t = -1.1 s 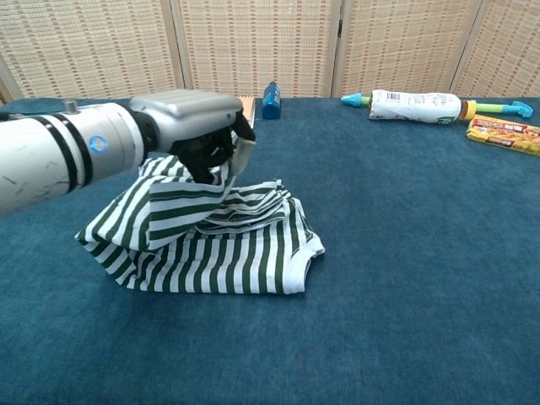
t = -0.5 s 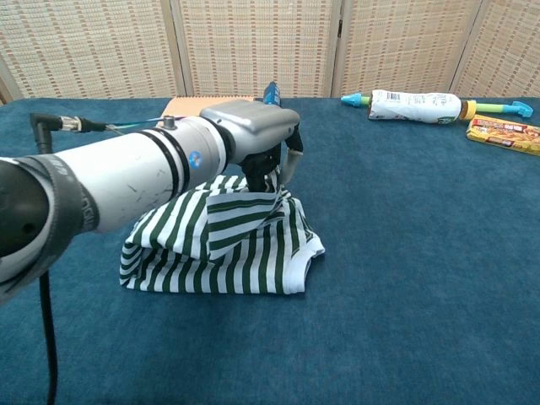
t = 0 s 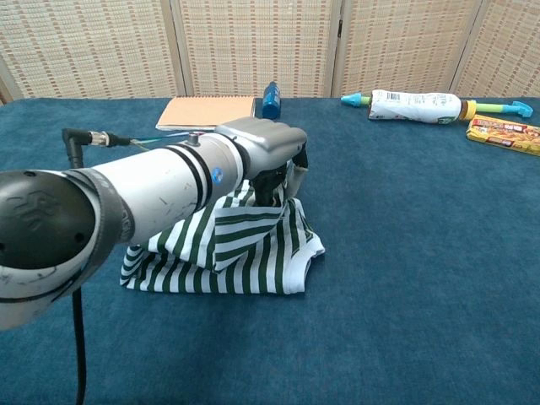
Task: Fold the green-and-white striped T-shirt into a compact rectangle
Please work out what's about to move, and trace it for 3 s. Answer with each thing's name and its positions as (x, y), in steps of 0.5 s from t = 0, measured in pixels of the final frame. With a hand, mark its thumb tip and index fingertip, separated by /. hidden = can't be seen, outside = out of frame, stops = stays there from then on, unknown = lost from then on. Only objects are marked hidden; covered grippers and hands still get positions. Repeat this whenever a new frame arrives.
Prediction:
five-fingered robot hand: (276, 210)/(288, 199) (282, 212)/(328, 129) (224, 194)/(272, 113) (185, 221)/(238, 146) (175, 239)/(228, 168) (126, 218)/(171, 124) (41, 186)/(67, 81)

